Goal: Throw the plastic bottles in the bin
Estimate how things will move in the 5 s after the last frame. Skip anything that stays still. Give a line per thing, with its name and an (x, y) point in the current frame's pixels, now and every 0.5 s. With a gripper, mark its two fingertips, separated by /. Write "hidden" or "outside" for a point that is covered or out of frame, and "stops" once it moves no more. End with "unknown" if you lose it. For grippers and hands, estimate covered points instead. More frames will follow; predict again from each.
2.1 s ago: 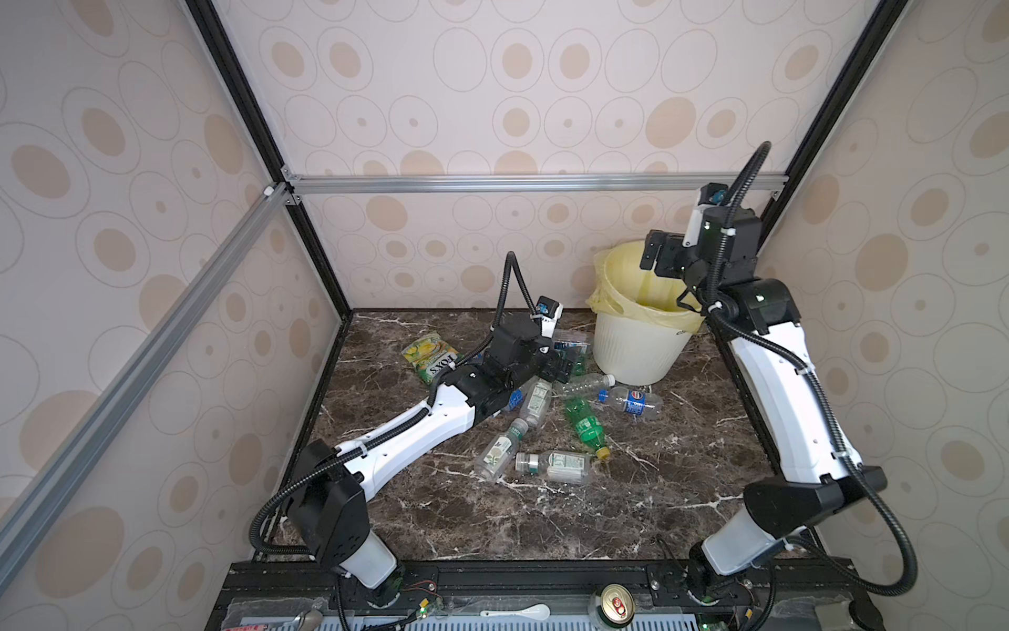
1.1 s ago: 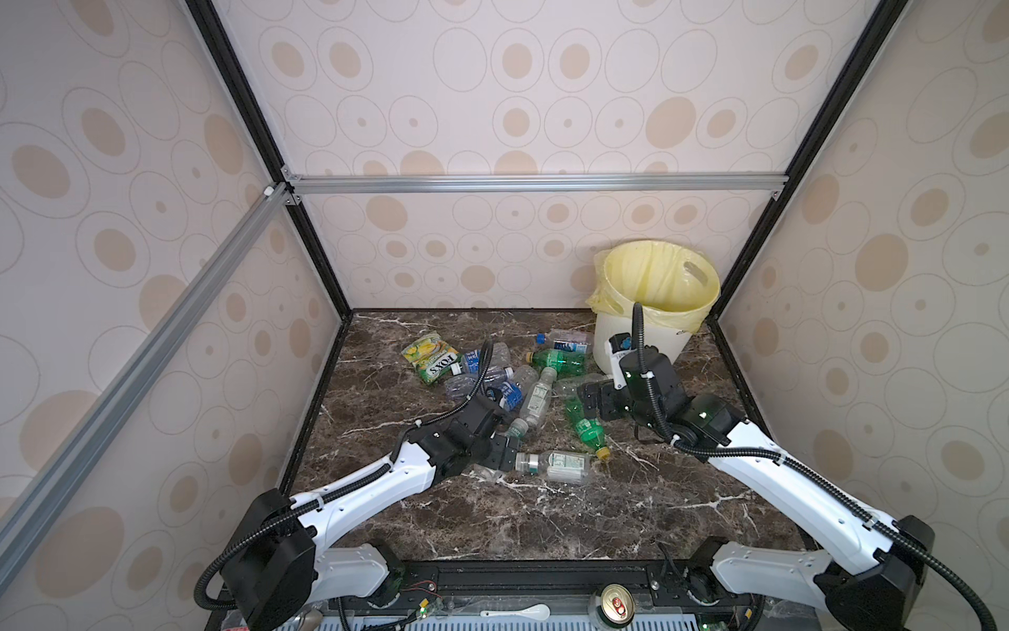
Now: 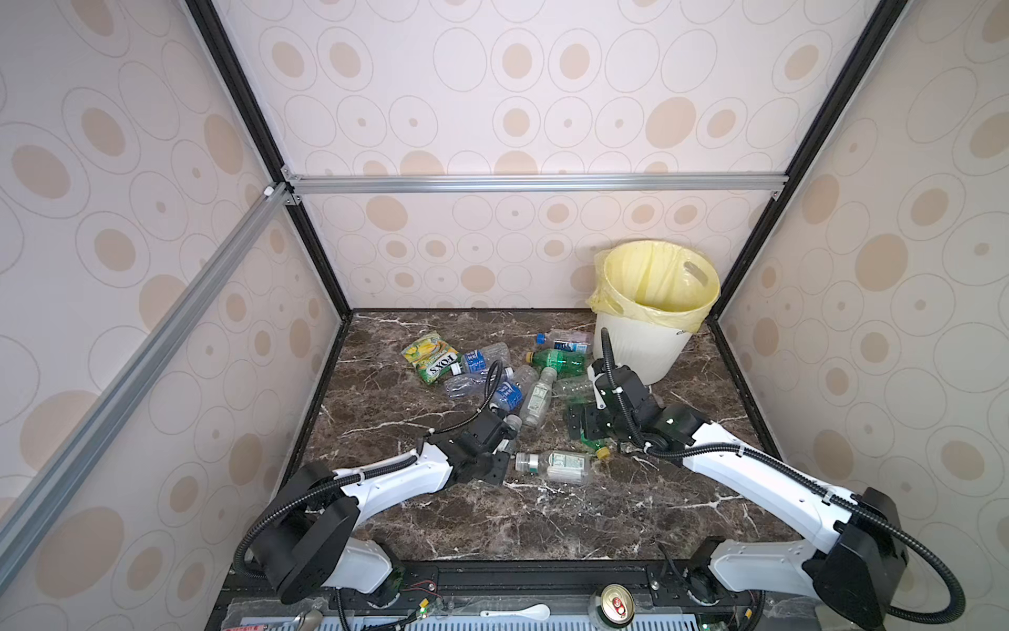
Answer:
clear bottle with teal neck band: (501, 446) (503, 437) (520, 406) (530, 396) (537, 388) (545, 372) (587, 321) (654, 255) (664, 262) (634, 295) hidden
left gripper: (486, 476)/(503, 483) (487, 472)/(503, 476) (503, 442)/(519, 450) (517, 423)/(535, 430) (526, 410)/(545, 416) (530, 399)/(551, 404) (543, 371)/(568, 376) (570, 338)/(591, 340) (578, 346)/(596, 343) (549, 395)/(565, 400) (521, 444)/(538, 450)
right gripper: (568, 434)/(587, 437) (560, 431)/(580, 437) (550, 422)/(572, 429) (535, 403)/(559, 415) (527, 389)/(551, 405) (534, 373)/(556, 391) (572, 325)/(588, 349) (632, 260)/(644, 290) (653, 254)/(672, 264) (642, 300)/(659, 307) (616, 374)/(637, 380)

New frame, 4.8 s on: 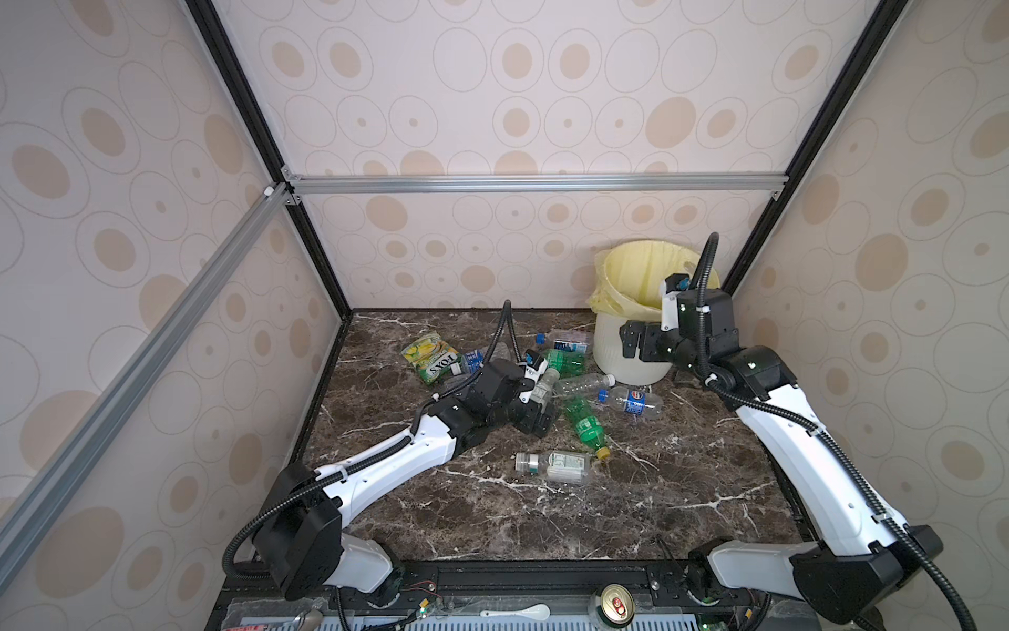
wide clear bottle with white label: (555, 465) (555, 465) (556, 465) (557, 462) (557, 459) (554, 437) (555, 396) (561, 375) (561, 374) (565, 367) (595, 313)
left gripper: (527, 429)/(544, 435) (530, 469)/(549, 463) (549, 490)/(569, 470) (551, 492)/(570, 471) (547, 488)/(565, 469) (544, 463)/(562, 447) (547, 418)/(566, 409) (557, 392)/(576, 388) (558, 386)/(577, 383) (557, 384)/(581, 382) (569, 364)/(587, 358)
right gripper: (623, 353)/(643, 358) (612, 395)/(635, 402) (613, 406)/(635, 413) (612, 407)/(633, 415) (610, 405)/(630, 414) (601, 397)/(622, 410) (585, 379)/(608, 396) (570, 356)/(592, 374) (566, 350)/(587, 371) (569, 345)/(588, 366) (598, 290)/(612, 317)

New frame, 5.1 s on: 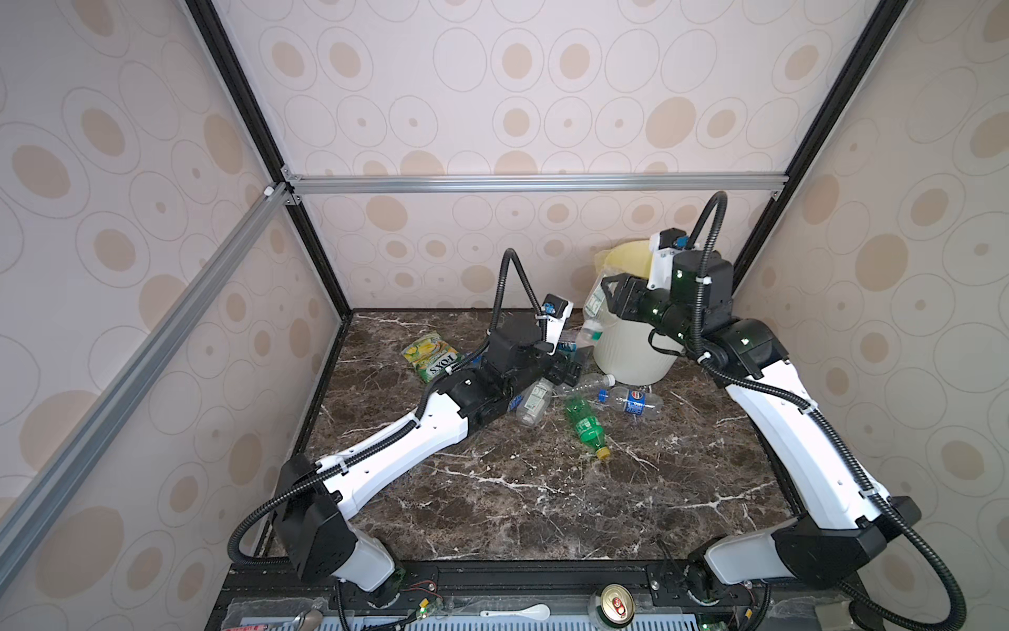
wide clear bottle with white label: (599, 306) (668, 235) hidden hidden hidden hidden hidden hidden hidden hidden hidden
left gripper: (571, 361)/(588, 355) (590, 328)/(612, 315) (582, 345)/(600, 339) (574, 363)/(588, 363) (555, 392)/(571, 392) (536, 421)/(553, 421) (523, 415)/(541, 416) (522, 415)/(540, 417) (539, 431)/(557, 432) (561, 445)/(580, 444) (561, 443)/(580, 441)
right gripper: (602, 282)/(615, 311) (665, 213)/(665, 256) (657, 249)/(665, 274) (648, 286)/(664, 293) (625, 360)/(642, 368) (602, 435)/(620, 442) (572, 442)/(590, 445) (568, 433)/(585, 436) (596, 425)/(613, 432) (616, 423)/(634, 432) (611, 425)/(631, 434)

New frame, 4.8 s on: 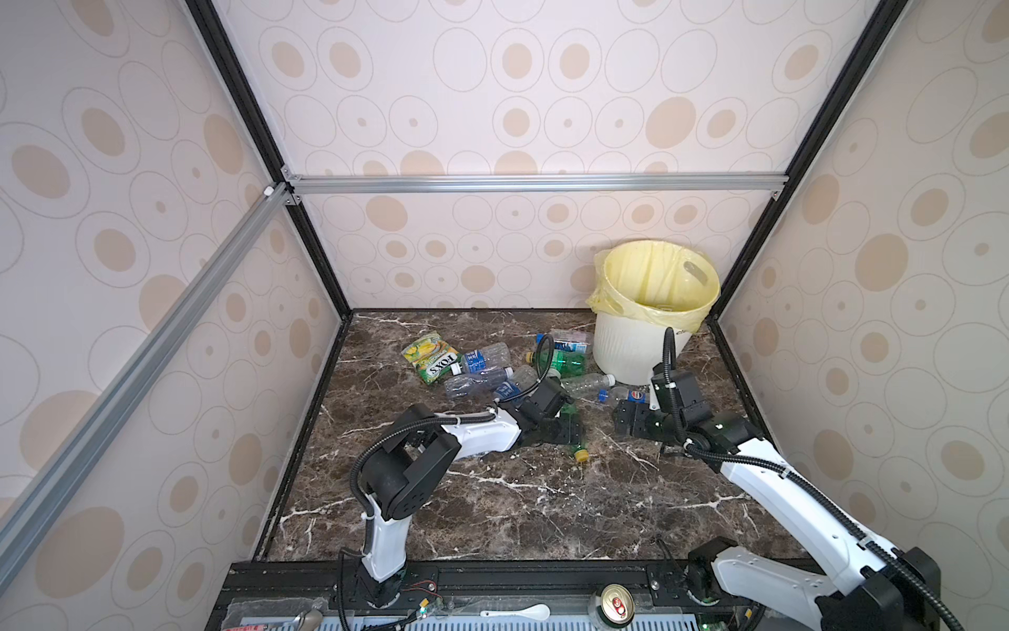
green bottle with yellow cap: (571, 428) (568, 425) (565, 423) (570, 420) (577, 416) (584, 412) (601, 380) (644, 309) hidden hidden hidden
left gripper: (563, 442)/(582, 440) (559, 444)/(578, 442) (556, 446)/(575, 443) (560, 442)/(580, 439) (567, 436)/(588, 435) (574, 430)/(596, 430) (579, 408)/(599, 404) (586, 364)/(604, 357) (583, 353)/(599, 345) (572, 370)/(586, 363) (558, 388)/(572, 385)
right gripper: (613, 426)/(632, 434) (608, 423)/(628, 434) (603, 420)/(624, 434) (597, 412)/(618, 427) (591, 402)/(611, 418) (585, 392)/(605, 409) (595, 353)/(613, 375) (636, 283)/(645, 315) (658, 252)/(666, 281) (657, 256)/(671, 274) (645, 293)/(662, 303)

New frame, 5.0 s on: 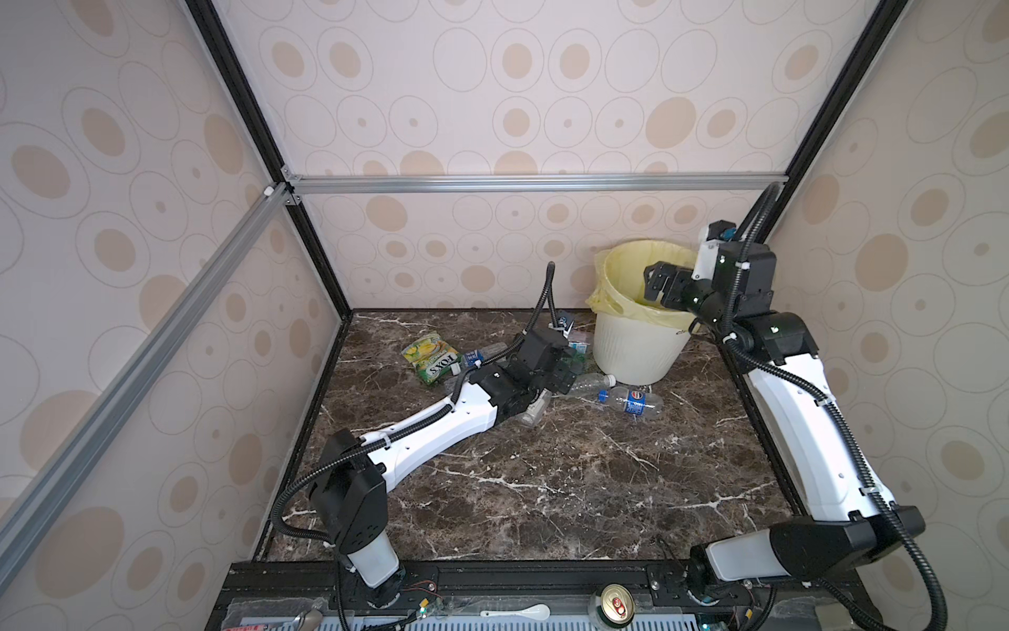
clear bottle with green neck band: (536, 401) (536, 401) (536, 401) (536, 401) (537, 400) (541, 394) (551, 377) (558, 375) (563, 374) (572, 365) (602, 314)
left gripper: (558, 388)/(572, 385) (547, 405)/(564, 404) (539, 416)/(557, 416) (533, 417)/(551, 420) (529, 419)/(546, 425) (528, 421)/(546, 422) (537, 405)/(556, 402) (546, 404)/(567, 402) (550, 403)/(571, 401) (549, 401)/(572, 397) (537, 390)/(557, 384)
right gripper: (645, 293)/(662, 303) (618, 366)/(638, 375) (603, 412)/(623, 420) (603, 418)/(624, 425) (602, 419)/(622, 427) (592, 408)/(613, 419) (581, 388)/(601, 402) (560, 371)/(582, 389) (557, 370)/(579, 385) (562, 359)/(581, 379) (586, 314)/(601, 341)

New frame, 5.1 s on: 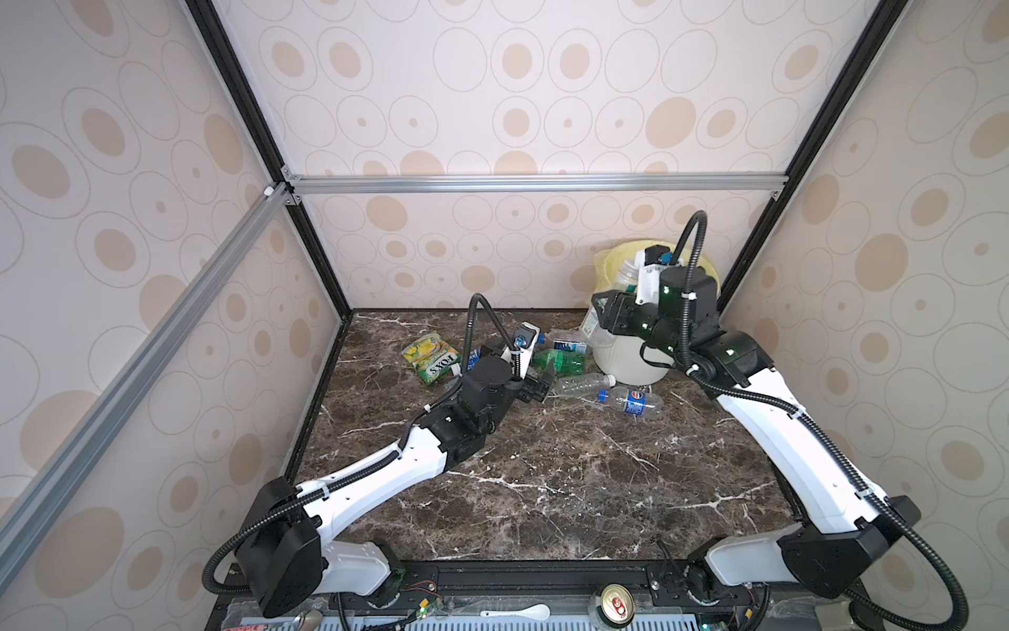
clear bottle with green neck band: (612, 297) (670, 237) hidden hidden hidden hidden hidden hidden hidden hidden hidden
left gripper: (533, 386)/(552, 380) (553, 344)/(574, 339) (571, 329)/(589, 324) (575, 334)/(592, 328) (550, 357)/(567, 355) (512, 378)/(528, 381) (512, 391)/(531, 396) (511, 396)/(530, 400) (507, 401)/(526, 408) (504, 414)/(522, 421) (502, 422)/(519, 429)
right gripper: (594, 298)/(609, 328) (651, 233)/(657, 276) (644, 253)/(656, 272) (642, 272)/(658, 279) (621, 317)/(639, 324) (575, 388)/(595, 393) (566, 408)/(588, 414) stops

